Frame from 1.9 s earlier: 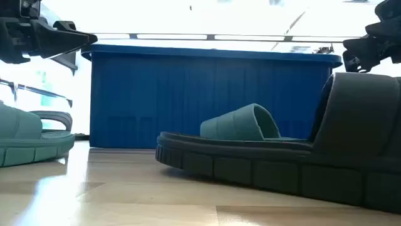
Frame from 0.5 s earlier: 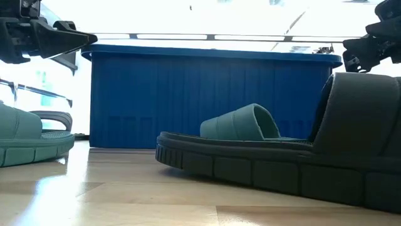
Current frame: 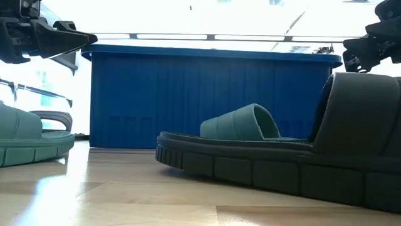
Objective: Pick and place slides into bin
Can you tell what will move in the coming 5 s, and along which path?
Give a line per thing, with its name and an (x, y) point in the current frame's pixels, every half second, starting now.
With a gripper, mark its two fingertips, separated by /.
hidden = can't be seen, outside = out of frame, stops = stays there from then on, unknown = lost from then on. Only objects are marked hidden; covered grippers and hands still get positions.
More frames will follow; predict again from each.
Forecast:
robot's left gripper: (97, 30)/(91, 31) (96, 25)/(89, 21) outside outside outside outside outside outside outside outside outside
robot's right gripper: (367, 29)/(346, 41) (367, 29)/(346, 41) (367, 29)/(346, 41) (366, 26)/(345, 36) (338, 1)/(327, 16) (341, 33)/(331, 49) outside outside outside outside outside

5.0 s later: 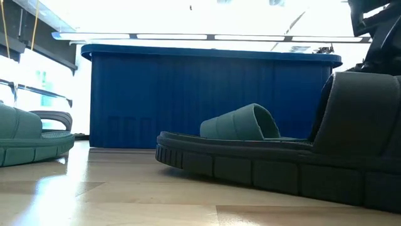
black slide sandal: hidden hidden hidden hidden hidden hidden hidden (335, 43) (307, 35) (276, 25) (221, 3)
robot's right gripper: outside outside outside outside outside/(400, 147) (388, 152)/(385, 145) outside outside outside outside outside

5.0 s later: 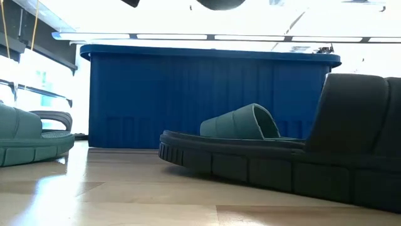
black slide sandal: (221, 3) (271, 15) (242, 40) hidden hidden hidden hidden hidden hidden hidden hidden
robot's right gripper: outside outside (246, 31)/(246, 31) (235, 64)/(235, 64) (249, 86)/(249, 86) (262, 90)/(261, 89) (246, 41)/(245, 42) (289, 7)/(274, 15) (285, 80)/(263, 64) outside/(344, 66) outside/(352, 76)

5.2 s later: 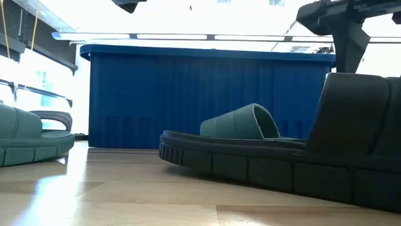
black slide sandal: hidden hidden hidden hidden (360, 36) (278, 45) (230, 33) (228, 33) (226, 34) (225, 34) (222, 33)
black slide sandal: (318, 149) (319, 149) (320, 145) (296, 149) (268, 151) (234, 148) stops
robot's right gripper: outside/(347, 87) outside/(360, 113) outside/(398, 128) (361, 90)/(360, 90) (316, 6)/(316, 6) outside outside outside outside stops

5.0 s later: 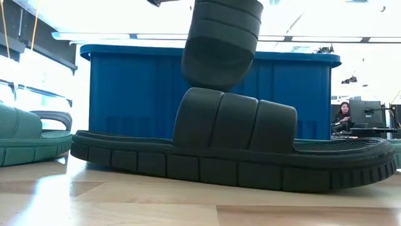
black slide sandal: (222, 33) (224, 33) (224, 34) (224, 33) (210, 32) (202, 34) (198, 38) (171, 18) (169, 11) (186, 20) (184, 28)
robot's left gripper: outside outside outside outside outside outside outside outside outside (200, 0)/(198, 1) (198, 12)/(195, 13)

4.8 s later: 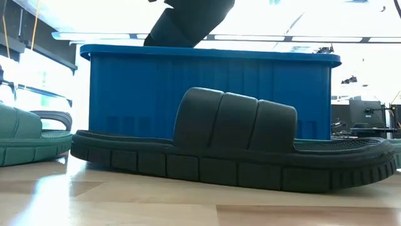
black slide sandal: (185, 26) (183, 30) (180, 33) (181, 33) (182, 34) (190, 37) (204, 43) (216, 60) hidden hidden hidden
robot's left gripper: (199, 10)/(197, 12) (190, 20)/(188, 21) (193, 20)/(191, 22) (192, 22)/(190, 24) (193, 22)/(190, 24) (196, 19)/(194, 21) (195, 18)/(189, 24) (184, 19)/(180, 25) (157, 31)/(152, 34) (149, 32)/(145, 34) (145, 34)/(141, 37)
robot's right gripper: outside outside (203, 2)/(204, 0) (205, 2)/outside (216, 13)/(216, 8) (214, 17)/(215, 14) (228, 27)/(229, 26) (236, 48)/(238, 48) (223, 71)/(225, 71) (224, 75)/(227, 74) (214, 81)/(221, 79)

